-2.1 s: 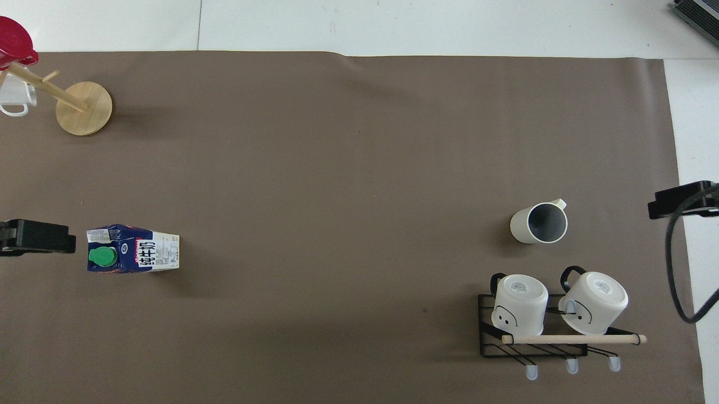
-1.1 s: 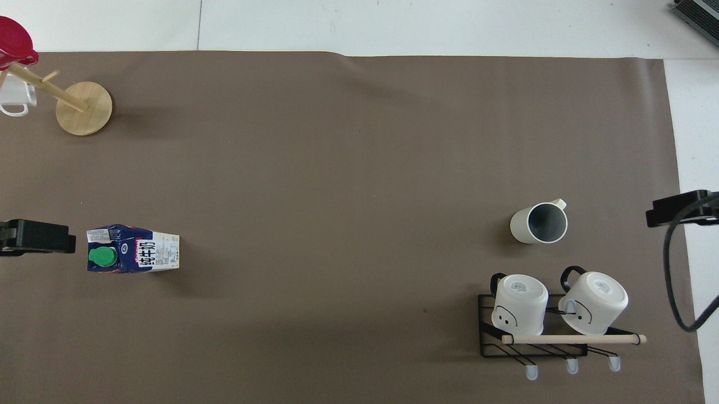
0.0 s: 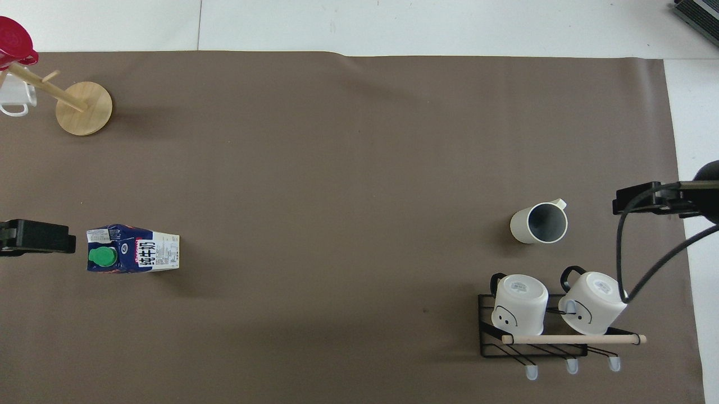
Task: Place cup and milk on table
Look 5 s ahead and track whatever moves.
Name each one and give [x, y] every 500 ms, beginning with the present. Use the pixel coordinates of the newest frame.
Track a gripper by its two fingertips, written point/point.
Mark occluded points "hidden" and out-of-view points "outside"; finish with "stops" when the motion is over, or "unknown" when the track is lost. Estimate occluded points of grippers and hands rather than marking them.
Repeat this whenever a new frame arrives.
white cup with dark interior: [539, 222] [539, 222] [539, 222] [539, 222] [539, 222] [538, 216] [511, 204] [465, 204] hidden hidden hidden
robot's right gripper: [680, 209]/[618, 207] [584, 208]/[533, 204] [553, 211]/[509, 207] [545, 216]/[504, 212] [539, 217]/[511, 214] [524, 209]/[522, 209] [497, 190]/[495, 189] [432, 195]/[430, 194] [377, 211]/[376, 210] [364, 217]/[363, 216] [364, 218]/[363, 217]

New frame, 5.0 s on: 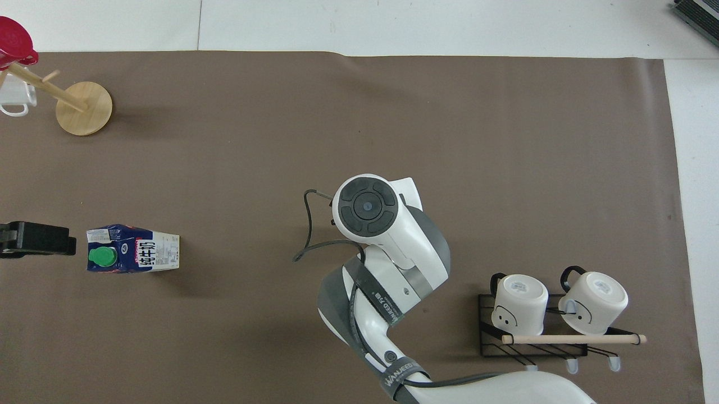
blue milk carton with green cap: [134, 249] [134, 249] [134, 249] [134, 249] [134, 249] [133, 248] [150, 242] [219, 234] [287, 243] [314, 242] [316, 239]
robot's left gripper: [67, 245]/outside [96, 240]/[34, 246] [112, 239]/[57, 242] [121, 243]/[69, 242] [132, 245]/[84, 244] [127, 244]/[96, 244] [134, 240]/[108, 240] [224, 228]/[197, 229] [295, 244]/[269, 245] [318, 239]/[295, 242] [320, 234]/[297, 237]
robot's right gripper: [364, 217]/[363, 217] [365, 218]/[363, 217] [359, 225]/[355, 224] [377, 221]/[348, 206] [432, 214]/[386, 198] [488, 218]/[438, 210] [558, 222]/[506, 217] [638, 221]/[585, 217] [681, 203]/[627, 199] outside/[667, 189] outside/[667, 199]

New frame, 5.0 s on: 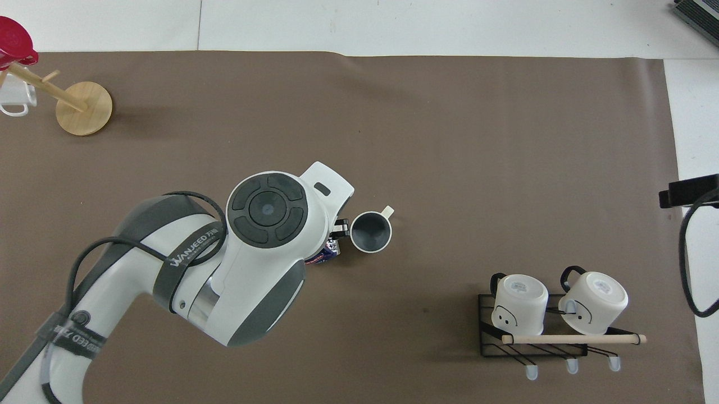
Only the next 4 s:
robot's left gripper: [320, 234]/[297, 237] [319, 234]/[296, 236] [317, 233]/[294, 235] [324, 233]/[285, 236] [318, 225]/[269, 228] [235, 208]/[175, 211] [159, 215]/[91, 218] [107, 213]/[38, 222] [78, 216]/[8, 222]

